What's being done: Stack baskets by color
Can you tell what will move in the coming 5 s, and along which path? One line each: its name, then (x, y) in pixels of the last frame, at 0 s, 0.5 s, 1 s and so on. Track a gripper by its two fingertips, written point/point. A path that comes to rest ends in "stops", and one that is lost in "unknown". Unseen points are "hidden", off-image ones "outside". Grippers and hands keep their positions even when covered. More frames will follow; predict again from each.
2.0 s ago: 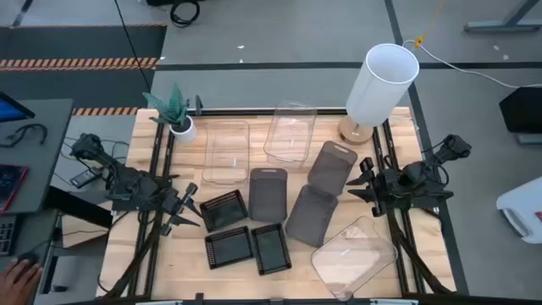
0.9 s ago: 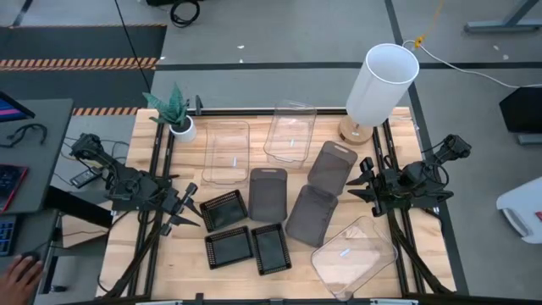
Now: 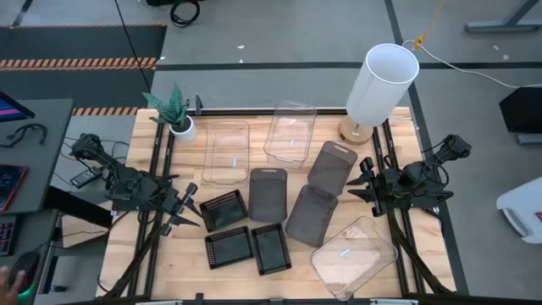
robot's right gripper: (348, 190)/(346, 184) (348, 190)/(346, 184) (348, 190)/(346, 184) (348, 190)/(347, 183) (357, 143)/(359, 139) (366, 133)/(368, 130) (354, 142)/(357, 138) (332, 168)/(334, 163) (316, 181)/(317, 175) (300, 188)/(300, 179) (297, 201)/(292, 190)

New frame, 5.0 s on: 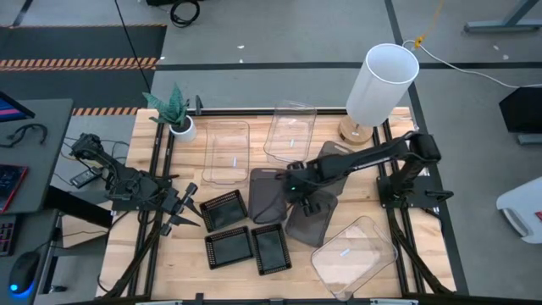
gray plastic basket: (312, 215) (312, 214) (312, 216) (312, 218) (311, 221) (314, 214) (330, 189) (344, 167) (343, 172) (342, 183) (340, 187)
gray plastic basket: (332, 169) (332, 169) (332, 169) (332, 169) (332, 169) (332, 169) (332, 169) (332, 169) (333, 175) (337, 185) (339, 189)
robot's right gripper: (297, 201)/(292, 190) (298, 203)/(293, 193) (300, 207)/(294, 198) (302, 206)/(298, 200) (302, 205)/(302, 204) (303, 194)/(303, 194) (325, 162)/(325, 162) (336, 144)/(336, 144) (324, 157)/(324, 157) (327, 172)/(325, 171) (326, 178)/(323, 172)

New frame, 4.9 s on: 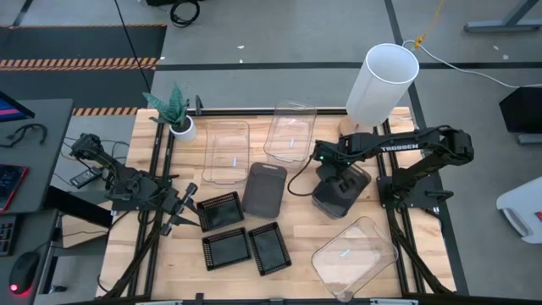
gray plastic basket: (264, 190) (264, 190) (264, 190) (264, 190) (264, 190) (265, 190) (269, 188) (271, 181) (281, 173) (319, 168) (347, 171)
robot's right gripper: (328, 178)/(325, 173) (312, 174)/(311, 166) (280, 201)/(278, 192) (270, 212)/(268, 203) (282, 202)/(275, 191) (282, 205)/(275, 198) (283, 204)/(280, 202) (277, 200)/(276, 200) (286, 193)/(286, 193) (330, 190)/(330, 190) (357, 191)/(357, 191)

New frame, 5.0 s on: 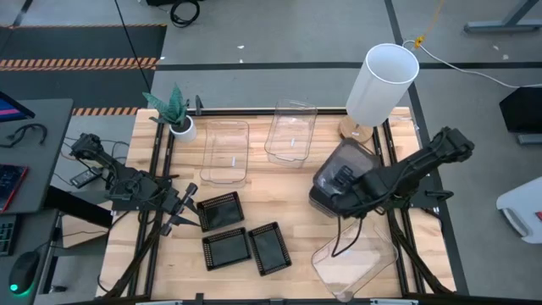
gray plastic basket: (337, 186) (332, 186) (326, 186) stops
gray plastic basket: (336, 187) (332, 187) (326, 187) stops
gray plastic basket: (347, 171) (332, 182) (326, 184) stops
robot's left gripper: (204, 219)/(200, 226) (204, 219)/(200, 226) (204, 219)/(200, 226) (204, 219)/(200, 226) (204, 219)/(200, 226) (201, 217)/(197, 224) (202, 213)/(197, 218) (211, 204)/(209, 210) (216, 217)/(215, 223) (223, 222)/(223, 231) (229, 221)/(231, 229)
robot's right gripper: (357, 191)/(357, 191) (343, 203)/(341, 201) (333, 208)/(329, 203) (315, 206)/(314, 199) (300, 206)/(299, 198) (312, 195)/(312, 191) (326, 191)/(326, 191) (338, 181)/(338, 181) (343, 181)/(343, 180) (346, 176)/(346, 176) (347, 176)/(347, 175)

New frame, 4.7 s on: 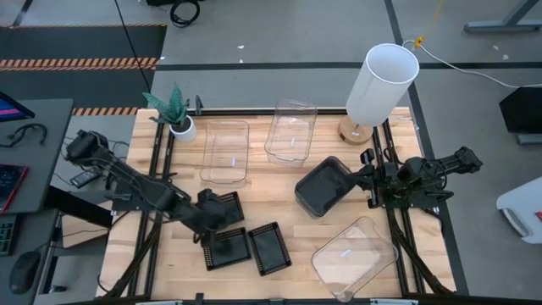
black mesh basket: (220, 212) (220, 211) (220, 211) (220, 211) (220, 210) (225, 213) (245, 234) (265, 255) (272, 256) (270, 251) (270, 250)
robot's left gripper: (225, 218)/(226, 227) (230, 219)/(232, 227) (229, 217)/(231, 225) (229, 218)/(230, 226) (228, 223)/(228, 224) (231, 224)/(231, 224) (251, 260)/(251, 260) (260, 276)/(260, 276) (259, 268)/(259, 268) (257, 258)/(255, 260) (259, 255)/(252, 262)

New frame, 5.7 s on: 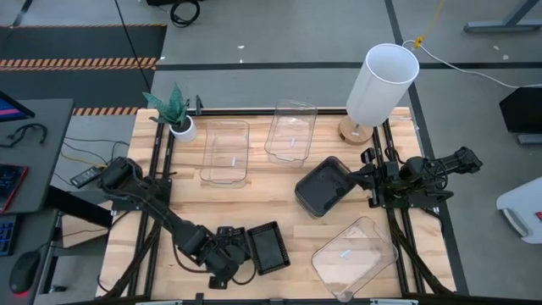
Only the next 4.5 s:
black mesh basket: (226, 249) (226, 249) (222, 243) (225, 239) (255, 253) (273, 260) (270, 254) (267, 248) stops
robot's left gripper: (234, 258)/(233, 267) (238, 262)/(238, 271) (232, 257)/(232, 262) (221, 248)/(221, 248) (255, 267)/(254, 267) (264, 279)/(264, 279) (260, 261)/(260, 261) (258, 253)/(253, 257) (242, 220)/(238, 228) (231, 188)/(231, 195)

